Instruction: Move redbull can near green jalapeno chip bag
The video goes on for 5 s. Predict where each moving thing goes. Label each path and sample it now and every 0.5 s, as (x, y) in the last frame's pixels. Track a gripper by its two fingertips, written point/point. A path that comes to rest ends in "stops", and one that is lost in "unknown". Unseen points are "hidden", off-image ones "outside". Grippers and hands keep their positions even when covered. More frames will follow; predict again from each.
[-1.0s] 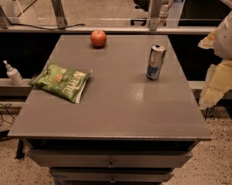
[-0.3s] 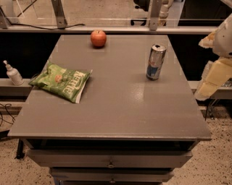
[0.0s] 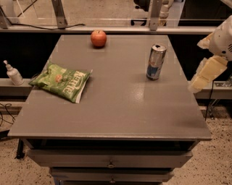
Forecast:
red bull can: (156, 62) (156, 62) (156, 62) (156, 62) (154, 59) (151, 55) (148, 51) (146, 52) (137, 51) (115, 53) (101, 58)
robot gripper with yellow fingers: (191, 90)/(198, 44) (179, 83)/(192, 48) (164, 79)/(177, 52) (149, 76)/(163, 50) (141, 70)/(153, 47) (136, 63)/(144, 45) (131, 56)/(136, 42) (129, 57)/(134, 43) (119, 56)/(124, 43) (99, 57)/(104, 45) (85, 63)/(90, 50)

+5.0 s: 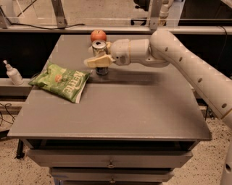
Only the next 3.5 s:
red bull can: (101, 58) (95, 59) (94, 60) (94, 60) (93, 61) stops
green jalapeno chip bag: (62, 82) (61, 82) (60, 83) (60, 83) (59, 83) stops
robot gripper with yellow fingers: (85, 63)/(90, 50) (79, 64)/(84, 51) (78, 64)/(83, 52) (78, 65)/(84, 51) (77, 69)/(87, 47) (79, 72)/(92, 44) (87, 74)/(102, 42) (114, 68)/(134, 31)

